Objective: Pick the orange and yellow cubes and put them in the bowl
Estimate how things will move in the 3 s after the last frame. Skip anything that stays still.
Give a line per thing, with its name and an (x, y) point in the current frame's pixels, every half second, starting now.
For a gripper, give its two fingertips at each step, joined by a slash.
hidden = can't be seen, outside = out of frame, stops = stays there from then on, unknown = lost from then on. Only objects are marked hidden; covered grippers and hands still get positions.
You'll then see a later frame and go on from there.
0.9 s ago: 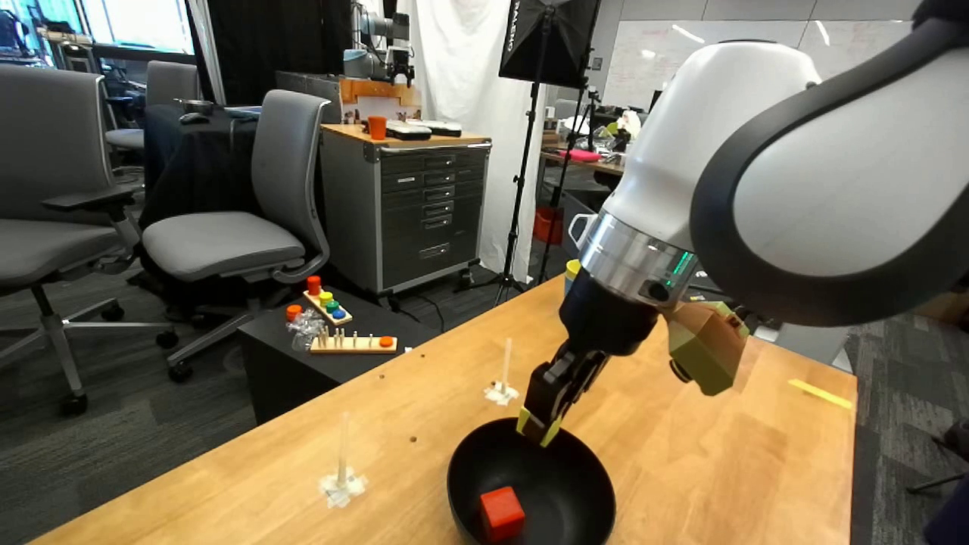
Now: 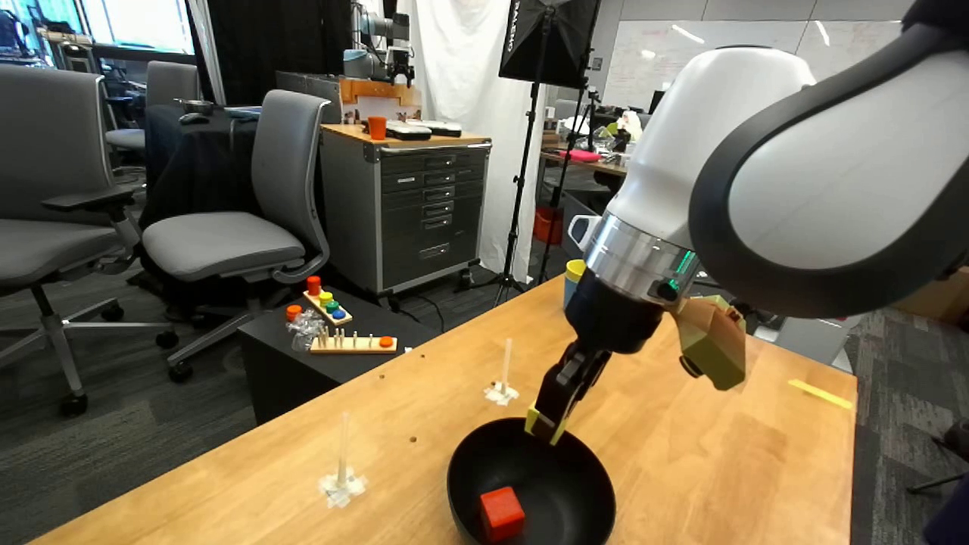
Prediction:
yellow cube: (545, 424) (540, 466) (535, 508) stops
gripper: (554, 422)/(542, 436) (565, 407)/(538, 439) (571, 388)/(541, 427) (584, 369)/(547, 404) (630, 279)/(588, 304) (752, 237)/(727, 262) (837, 223)/(831, 248)

